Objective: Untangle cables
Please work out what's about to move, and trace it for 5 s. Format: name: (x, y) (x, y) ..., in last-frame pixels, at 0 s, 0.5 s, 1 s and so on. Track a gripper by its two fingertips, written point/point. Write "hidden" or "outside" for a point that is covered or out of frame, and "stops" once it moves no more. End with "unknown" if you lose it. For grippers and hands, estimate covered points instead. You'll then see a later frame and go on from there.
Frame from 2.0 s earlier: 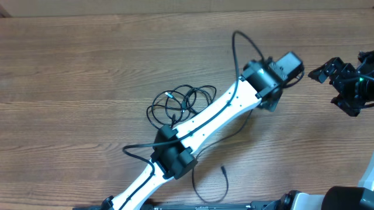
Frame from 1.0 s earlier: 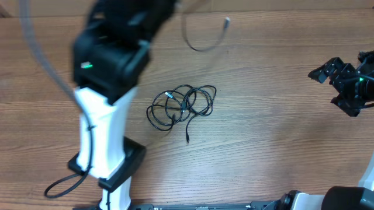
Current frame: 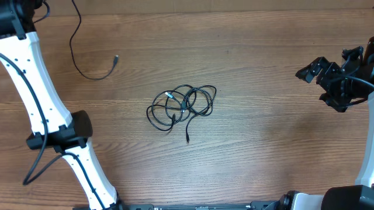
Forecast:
short black USB cable: (87, 40) (118, 33) (123, 59) (135, 68) (138, 68) (138, 68) (138, 68) (138, 68) (138, 68) (137, 68) (135, 68)
robot's left gripper: outside outside (43, 49)/(64, 32) (83, 63)/(103, 48) (129, 61)/(155, 60) (147, 81)/(171, 84) (159, 86)/(179, 90) (153, 85)/(170, 89) (156, 86)/(172, 89) (151, 86)/(168, 90) (148, 93)/(163, 97)

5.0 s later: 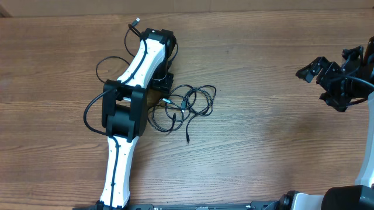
short black USB cable: (135, 68) (135, 68) (133, 67) (140, 57) (148, 54) (165, 74) (174, 94) (174, 107) stops
robot's left gripper: (148, 93)/(163, 97) (146, 96)/(160, 101) (153, 97)/(156, 98) (164, 73)/(164, 73) (156, 3)/(156, 3) outside (111, 23)/(117, 20) (146, 55)/(162, 55) (154, 60)/(176, 61) (140, 107)/(165, 106) (144, 135)/(163, 132)

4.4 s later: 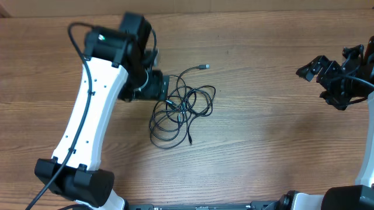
robot's left gripper: (140, 97)/(166, 98) (143, 130)/(163, 127) (146, 143)/(163, 140) (147, 143)/(159, 141) (148, 150)/(160, 148) (145, 147)/(157, 145) (144, 152)/(155, 149) (148, 144)/(154, 143) (149, 142)/(150, 141) (147, 131)/(156, 130) (154, 130)/(162, 131)

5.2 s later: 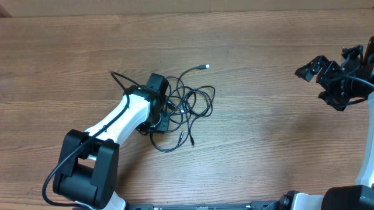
short black USB cable: (174, 109) (174, 109) (173, 109) (174, 102) (175, 65) (148, 38) (110, 56) (73, 75) (65, 83) (65, 89) (65, 93)
robot's left gripper: (152, 129)/(161, 130) (151, 130)/(159, 130) (155, 132)/(157, 133) (161, 127)/(161, 127) (173, 53)/(173, 53) outside outside (28, 28)/(31, 20) (48, 45)/(59, 30) (63, 88)/(84, 69) (69, 99)/(92, 90)

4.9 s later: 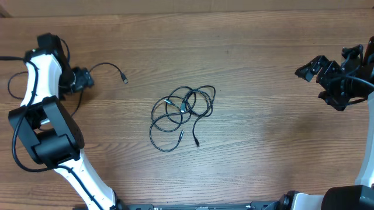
short black USB cable: (65, 93) (65, 93) (65, 93) (65, 93) (65, 89) (52, 56) (109, 28) (102, 33) (95, 35) (131, 50) (162, 65)
robot's left gripper: (68, 98)/(90, 87) (66, 108)/(92, 103) (65, 112)/(87, 112) (65, 118)/(78, 115) (75, 106)/(76, 106) outside outside outside outside outside (85, 13)/(88, 11)

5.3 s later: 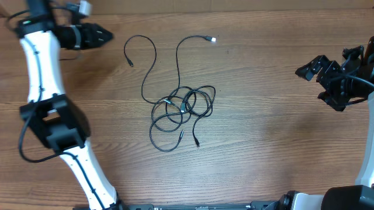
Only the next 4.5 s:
short black USB cable: (162, 65) (162, 65) (162, 65) (162, 65) (162, 65) (162, 65) (161, 64) (155, 59) (149, 54) (144, 50)
robot's left gripper: (108, 38)/(115, 36) (154, 56)/(169, 65) (119, 82)/(144, 77) (141, 100)/(160, 89) (144, 104)/(157, 94) (144, 104)/(156, 95) (142, 102)/(147, 98) (141, 87)/(141, 87) (93, 43)/(93, 43) (34, 45)/(40, 45)

